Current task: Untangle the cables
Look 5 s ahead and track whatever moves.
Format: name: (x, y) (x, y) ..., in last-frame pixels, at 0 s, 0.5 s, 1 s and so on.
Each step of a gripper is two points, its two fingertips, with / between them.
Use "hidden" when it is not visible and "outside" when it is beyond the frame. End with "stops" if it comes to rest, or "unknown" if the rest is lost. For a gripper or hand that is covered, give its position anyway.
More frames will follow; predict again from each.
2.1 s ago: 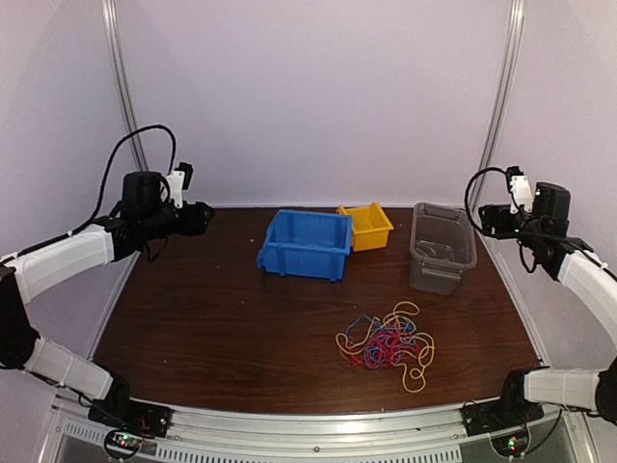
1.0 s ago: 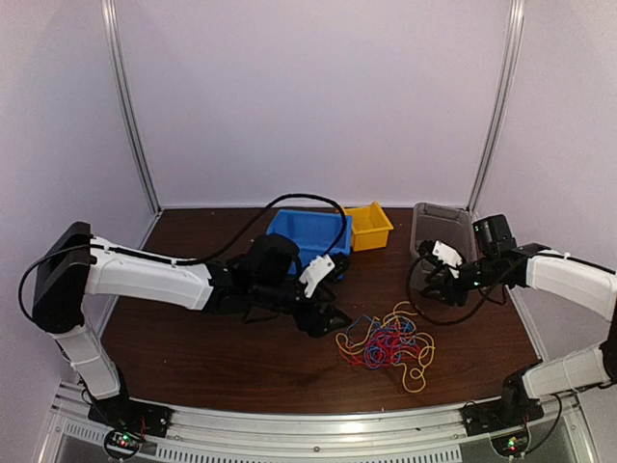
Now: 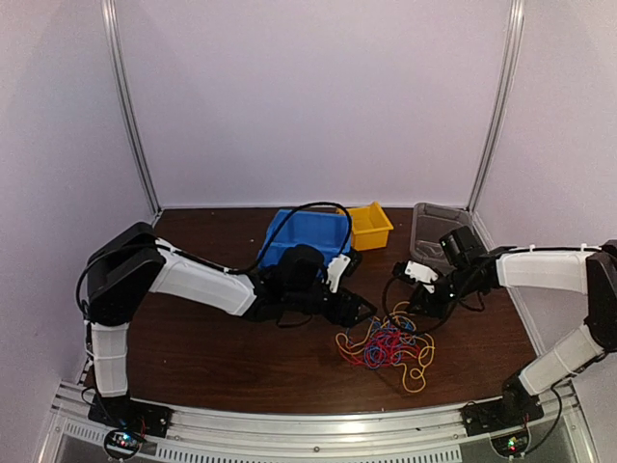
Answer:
yellow cable: (414, 349) (410, 340) (408, 332) (407, 326) (406, 314) (414, 275) (419, 236) (423, 223) (426, 200) (425, 195) (425, 202)
robot's left gripper: (358, 301)/(376, 312) (363, 304)/(381, 316) (375, 293)/(395, 305) (382, 299)/(397, 307) (397, 315)/(399, 316) (397, 318)/(399, 320) (397, 321)/(397, 321) (387, 312)/(393, 318) (395, 264)/(407, 278) (409, 279)/(421, 293) (425, 261)/(430, 265)
robot's right gripper: (406, 311)/(409, 304) (408, 299)/(408, 299) (401, 269)/(401, 269) (405, 253)/(405, 253) (405, 244)/(406, 244) (422, 176)/(422, 175) (439, 126)/(439, 126) (433, 143)/(433, 143) (446, 99)/(446, 99) (445, 99)/(445, 99) (443, 106)/(443, 106)

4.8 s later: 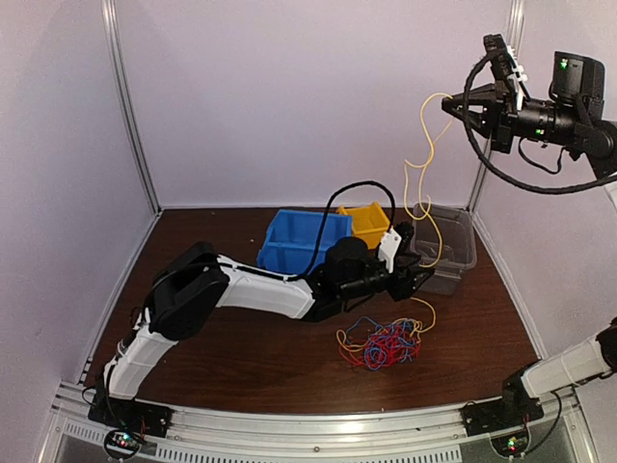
yellow cable: (426, 197) (421, 212) (362, 148) (329, 199) (311, 181) (305, 196) (303, 221) (302, 235) (301, 246) stops
robot's left gripper: (421, 260)/(433, 272) (416, 264)/(416, 264) (332, 95)/(332, 95) (331, 144)/(331, 144) (308, 139)/(308, 139) (301, 163)/(301, 163) (305, 190)/(305, 190) (303, 206)/(311, 208) (292, 200)/(309, 205) (293, 222)/(311, 233) (314, 294)/(328, 304)
robot's right gripper: (443, 105)/(443, 104) (441, 126)/(441, 126) (430, 164)/(430, 164) (406, 230)/(408, 214) (402, 286)/(407, 272) (404, 282)/(410, 268) (406, 280)/(413, 265) (406, 279)/(413, 264) (406, 279)/(413, 264) (406, 279)/(413, 264) (411, 279)/(416, 257)

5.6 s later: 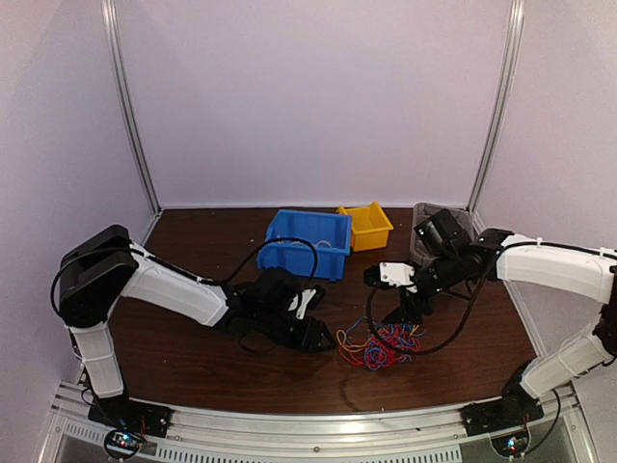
yellow cable: (370, 336) (368, 338) (364, 339) (352, 327) (331, 306) (309, 294) (310, 296) (310, 300) (308, 302) (301, 297) (265, 222)
robot's left gripper: (319, 344)/(335, 346) (329, 339)/(339, 338) (339, 339)/(343, 338) (338, 337)/(338, 337) (292, 277)/(292, 277) (266, 269)/(266, 269) (275, 286)/(275, 286) (277, 287)/(277, 287) (276, 288)/(276, 288) (272, 281)/(272, 281) (218, 195)/(218, 195)
robot's right gripper: (384, 322)/(382, 289) (378, 346)/(373, 314) (379, 357)/(373, 326) (378, 354)/(375, 340) (375, 352)/(374, 342) (376, 353)/(373, 340) (363, 313)/(360, 286) (353, 321)/(355, 307) (359, 319)/(362, 306) (361, 325)/(361, 325) (361, 324)/(361, 324)

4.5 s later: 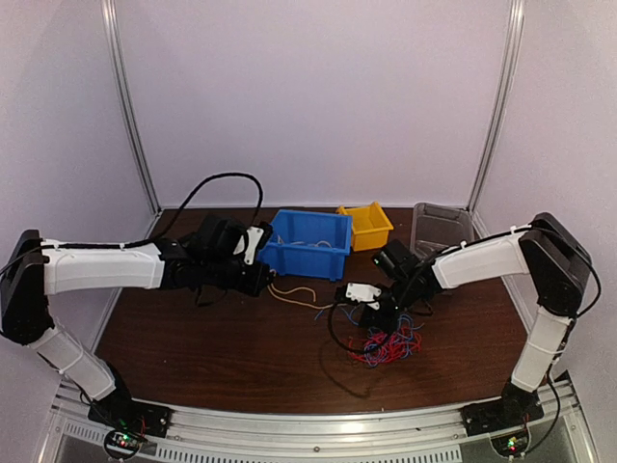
yellow cable: (300, 296) (263, 217) (193, 170) (234, 184) (271, 195) (293, 210) (292, 237) (292, 244) stops
robot's left gripper: (271, 279)/(271, 279) (211, 185)/(211, 185) (175, 131)/(175, 131) (217, 151)/(217, 151) (249, 144)/(249, 144) (276, 163)/(276, 163) (289, 190)/(297, 191) (287, 191)/(301, 193) (325, 253)/(338, 267) (319, 326)/(330, 340) (316, 337)/(326, 346)
robot's right gripper: (361, 325)/(361, 325) (361, 324)/(361, 324) (359, 326)/(359, 322) (383, 251)/(394, 227) (420, 257)/(434, 240) (420, 256)/(434, 237) (420, 256)/(434, 237) (420, 258)/(433, 238) (418, 261)/(431, 242) (417, 267)/(422, 255) (394, 307)/(395, 293)

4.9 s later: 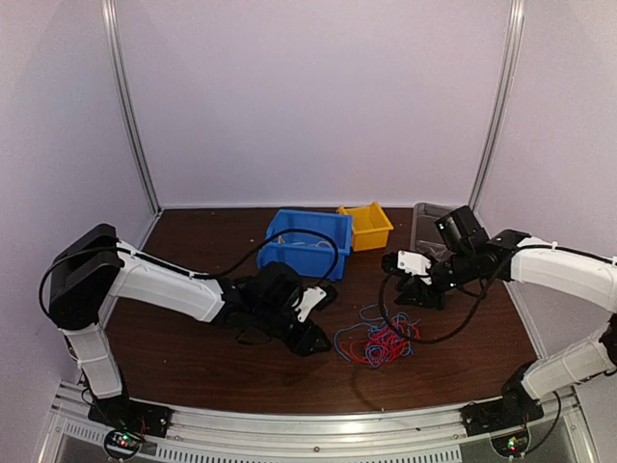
red cable: (387, 344) (386, 345) (385, 346) (385, 346) (385, 346) (383, 345) (374, 334) (357, 321) (333, 314) (332, 308) (327, 301)
blue cable: (378, 335) (378, 335) (377, 336) (377, 337) (377, 337) (376, 337) (372, 339) (366, 334) (348, 324) (347, 326) (343, 327)
robot's left gripper: (320, 338)/(330, 347) (320, 337)/(328, 343) (332, 345)/(338, 348) (341, 348)/(346, 350) (342, 350)/(349, 352) (346, 350)/(346, 350) (311, 274)/(311, 274) (249, 185)/(249, 185) (242, 196)/(242, 196) (237, 158)/(237, 158) (230, 139)/(230, 139)
robot's right gripper: (396, 302)/(397, 290) (386, 347)/(382, 322) (380, 349)/(376, 322) (376, 355)/(371, 331) (375, 356)/(371, 332) (376, 361)/(372, 338) (373, 354)/(371, 343) (370, 351)/(368, 332) (366, 309)/(366, 280) (345, 329)/(347, 298) (321, 331)/(323, 316)

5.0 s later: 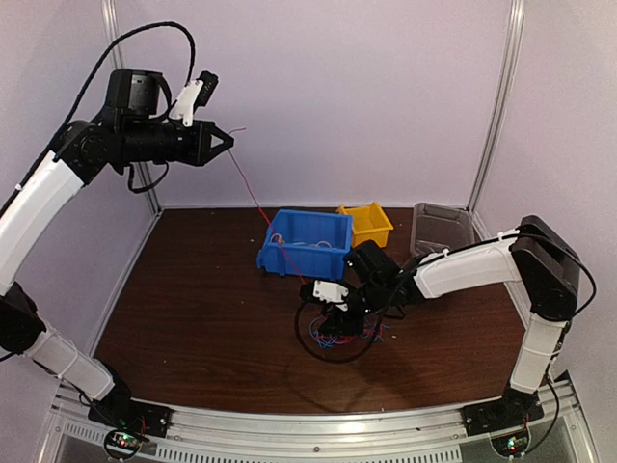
red cable: (328, 303) (310, 272) (294, 255) (319, 294) (324, 313) (328, 323) (335, 328) (334, 327) (329, 320) (323, 314) (315, 305)
blue cable: (343, 327) (337, 318) (339, 314) stops
robot's left gripper: (231, 143)/(231, 143) (159, 54)/(159, 54) (81, 8)/(81, 8) (210, 141)/(210, 141) (210, 268)/(210, 268) (238, 282)/(238, 282) (295, 309)/(300, 309) (301, 315)/(310, 316) (302, 322)/(307, 323) (292, 307)/(292, 307) (219, 240)/(219, 240)
robot's right gripper: (320, 331)/(322, 315) (329, 330)/(332, 316) (338, 326)/(342, 308) (352, 310)/(353, 288) (343, 316)/(345, 296) (332, 317)/(336, 300) (333, 318)/(336, 304) (334, 321)/(337, 307) (335, 322)/(338, 308) (339, 322)/(343, 309) (339, 323)/(343, 310)

